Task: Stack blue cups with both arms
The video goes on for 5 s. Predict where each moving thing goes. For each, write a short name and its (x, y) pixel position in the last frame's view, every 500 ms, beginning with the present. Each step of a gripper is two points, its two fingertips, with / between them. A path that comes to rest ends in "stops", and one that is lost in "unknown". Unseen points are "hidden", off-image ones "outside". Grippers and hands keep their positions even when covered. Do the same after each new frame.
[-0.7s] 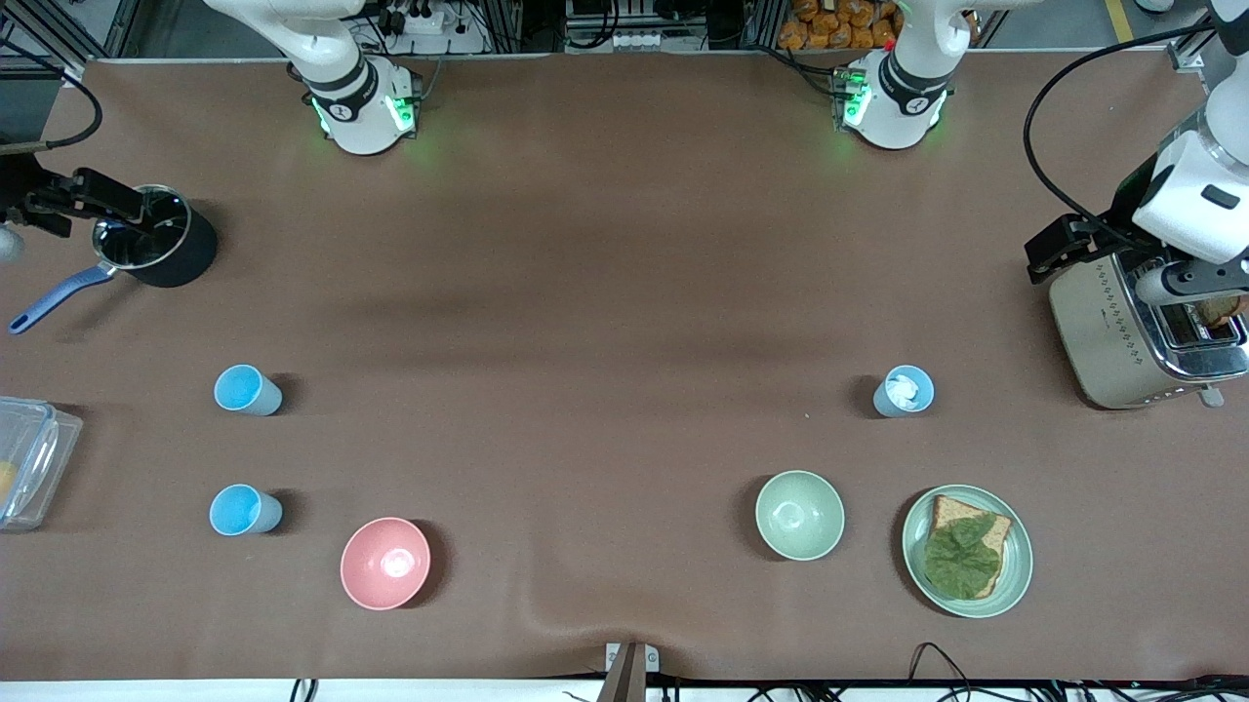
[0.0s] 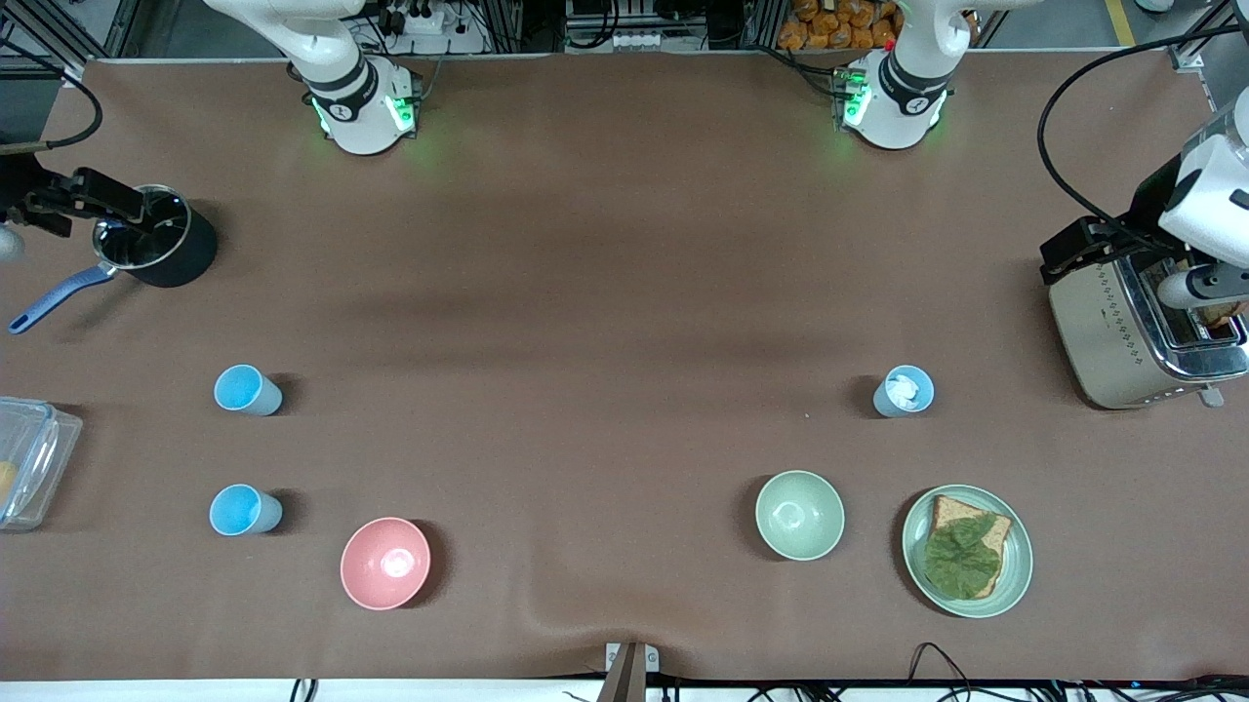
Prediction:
blue cup: (248, 390) (248, 390) (248, 390) (248, 390) (248, 390) (248, 390) (252, 386) (249, 382) (246, 377) (299, 360) (368, 340)
pale blue cup with white contents: (904, 392) (904, 392) (904, 392) (903, 390) (902, 386) (903, 385) (901, 384) (807, 363) (712, 343) (651, 341) (607, 343)
robot's left gripper: (1047, 278)/(1129, 267) (1019, 334)/(1091, 322) (946, 389)/(1004, 380) (909, 407)/(961, 400) (905, 402)/(956, 395) (908, 391)/(960, 385) (908, 382)/(944, 379) (890, 382)/(892, 382) (749, 351)/(751, 351) (621, 327)/(623, 327) (612, 345)/(646, 337)
robot's right gripper: (74, 230)/(151, 228) (76, 232)/(152, 230) (123, 308)/(188, 308) (152, 373)/(208, 369) (182, 393)/(233, 387) (206, 390)/(246, 385) (233, 388)/(236, 388) (221, 385)/(223, 384) (225, 384)/(227, 383) (264, 370)/(266, 369) (350, 345)/(352, 344)

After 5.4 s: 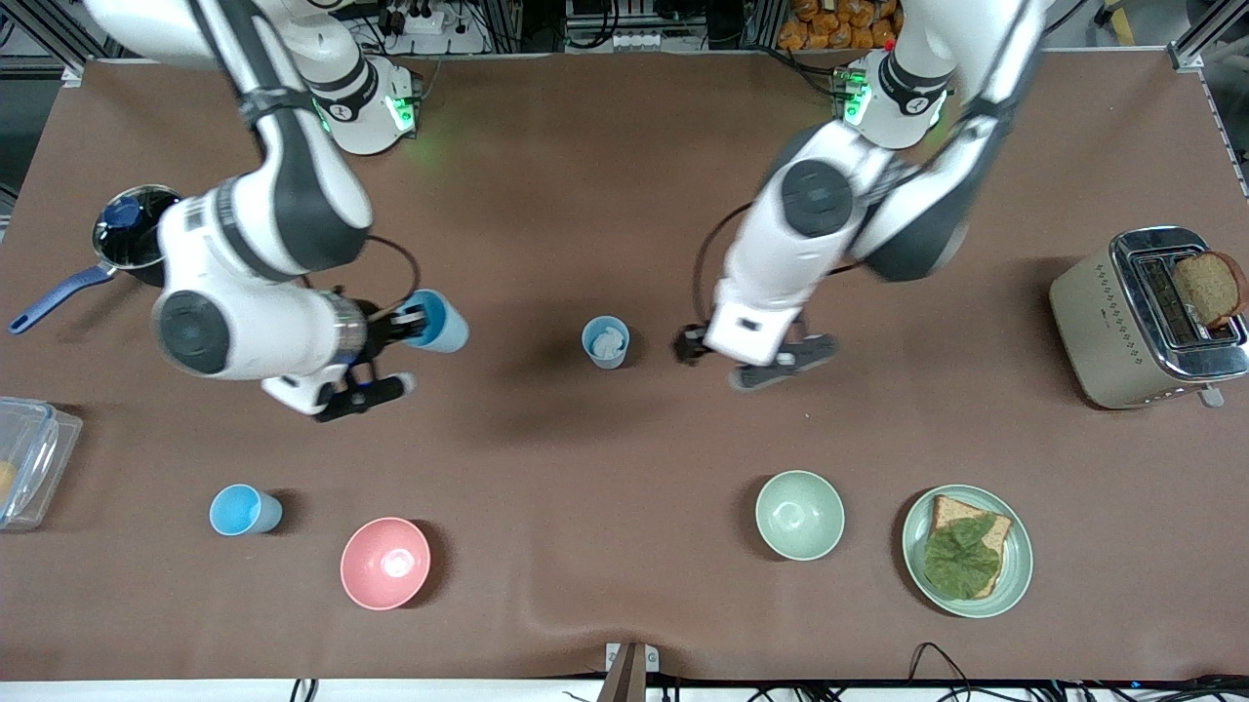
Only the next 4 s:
blue cup: (433, 322) (550, 323) (586, 332) (593, 332) (601, 333) stops
robot's left gripper: (696, 361)/(752, 339) (928, 361)/(994, 339) (976, 325)/(1048, 307) (1019, 295)/(1094, 281) (1028, 290)/(1106, 279) (1048, 276)/(1128, 264) (1049, 277)/(1130, 265) (1051, 275)/(1132, 262) (1055, 269)/(1136, 256)
robot's right gripper: (417, 330)/(420, 330) (537, 338)/(539, 337) (567, 340)/(569, 339) (581, 340)/(583, 339) (580, 339)/(582, 338) (569, 343)/(593, 334) (453, 357)/(513, 345) (276, 347)/(341, 340) (120, 263)/(195, 256)

